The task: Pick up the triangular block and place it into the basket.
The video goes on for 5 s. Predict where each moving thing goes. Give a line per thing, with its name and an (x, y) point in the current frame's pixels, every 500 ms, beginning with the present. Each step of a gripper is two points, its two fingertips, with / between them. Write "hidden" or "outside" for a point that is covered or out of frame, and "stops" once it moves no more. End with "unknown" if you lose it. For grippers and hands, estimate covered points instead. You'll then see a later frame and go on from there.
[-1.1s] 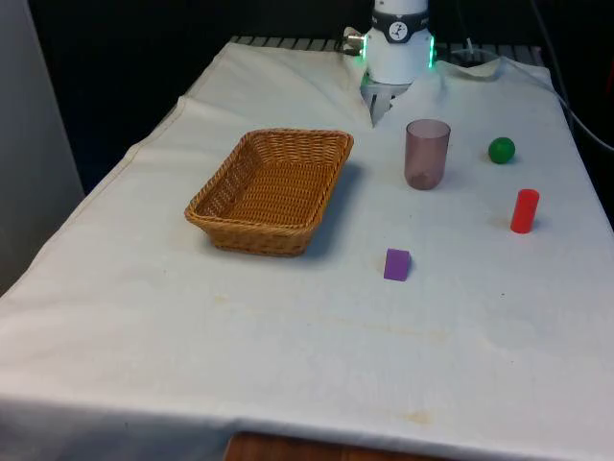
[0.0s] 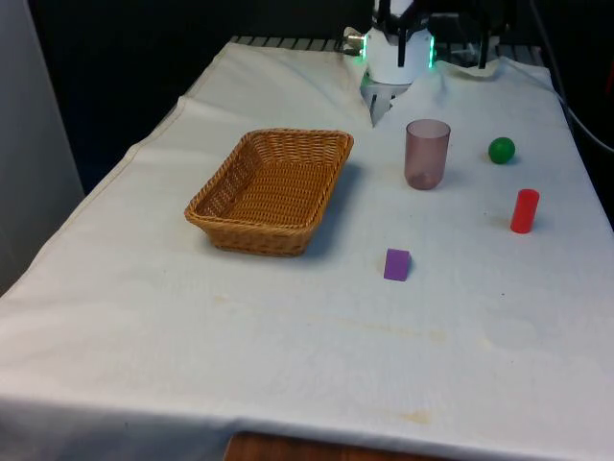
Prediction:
purple triangular block: (397, 264) (397, 264) (397, 264) (397, 264) (397, 264) (397, 264) (397, 264) (397, 264) (394, 264) (390, 259) (393, 229)
black two-finger gripper: (401, 65)/(482, 67) (416, 101)/(495, 103) (413, 137)/(492, 140) (392, 172)/(467, 178) (383, 207)/(457, 214) (373, 235)/(444, 244) (367, 245)/(437, 254) (359, 248)/(427, 259) (367, 261)/(410, 268) (374, 260)/(403, 265) (378, 232)/(407, 236)

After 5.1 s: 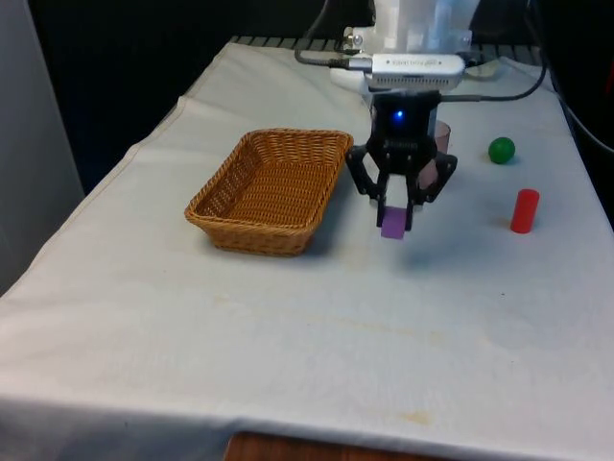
purple triangular block: (394, 222) (397, 183) (381, 148) (354, 132) (325, 140) (299, 159) (272, 178) (263, 177) (254, 181) (248, 193) (248, 193)
black two-finger gripper: (379, 226)/(408, 230) (382, 188)/(412, 192) (367, 153)/(396, 156) (340, 137)/(368, 140) (312, 144)/(338, 148) (286, 161)/(310, 167) (260, 179)/(282, 185) (250, 179)/(292, 190) (245, 178)/(303, 192) (250, 164)/(309, 177) (248, 136)/(308, 147)

